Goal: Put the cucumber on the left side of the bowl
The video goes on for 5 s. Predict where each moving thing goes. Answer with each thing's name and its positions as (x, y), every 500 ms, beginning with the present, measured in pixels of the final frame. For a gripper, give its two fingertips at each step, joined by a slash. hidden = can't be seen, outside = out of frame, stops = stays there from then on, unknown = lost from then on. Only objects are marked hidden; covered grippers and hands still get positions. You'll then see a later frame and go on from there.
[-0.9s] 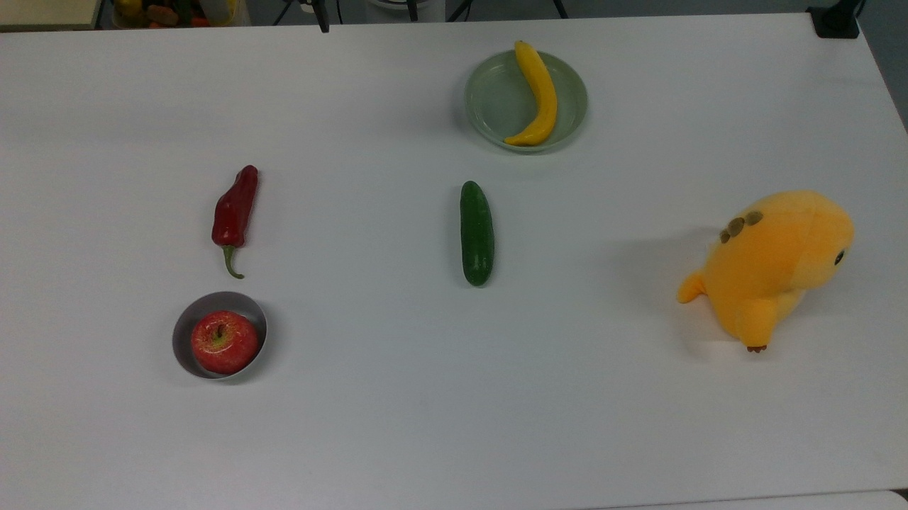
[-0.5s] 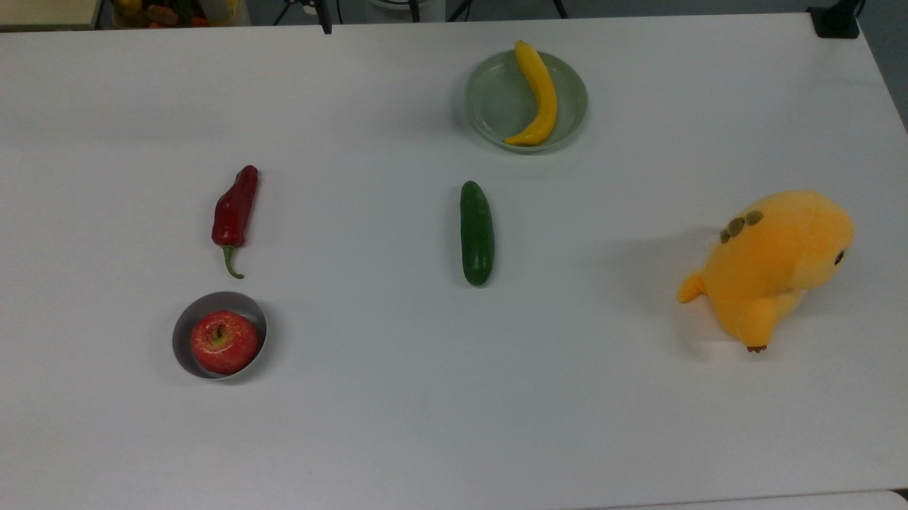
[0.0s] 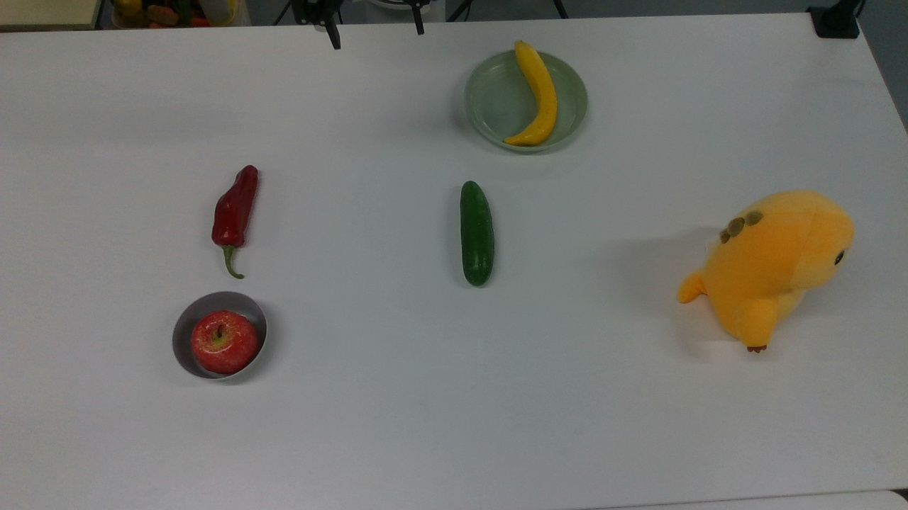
green cucumber: (477, 234) (477, 234) (477, 234) (477, 234) (477, 234) (477, 234) (477, 234) (439, 241) (359, 252) (298, 291) (288, 317)
black robot gripper: (338, 48)/(421, 34) (373, 115)/(450, 98) (413, 174)/(485, 158) (438, 220)/(507, 209) (444, 241)/(509, 235) (460, 248)/(502, 242) (460, 248)/(496, 244) (420, 256)/(459, 253) (340, 269)/(381, 266) (278, 309)/(320, 306) (267, 336)/(310, 333)

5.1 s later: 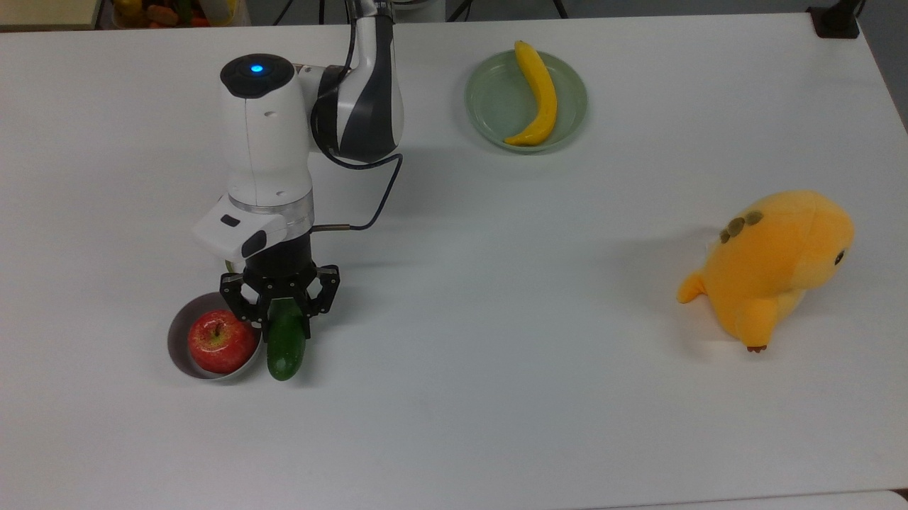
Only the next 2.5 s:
green cucumber: (287, 322) (270, 334) (289, 333) (274, 333) stops
gray metal bowl: (216, 336) (197, 337) stops
red apple: (221, 343) (201, 344) stops
black robot gripper: (265, 340)/(308, 337) (242, 336)/(319, 329) (229, 329)/(313, 325) (217, 232)/(308, 230) (248, 96)/(341, 96) (325, 24)/(414, 17)

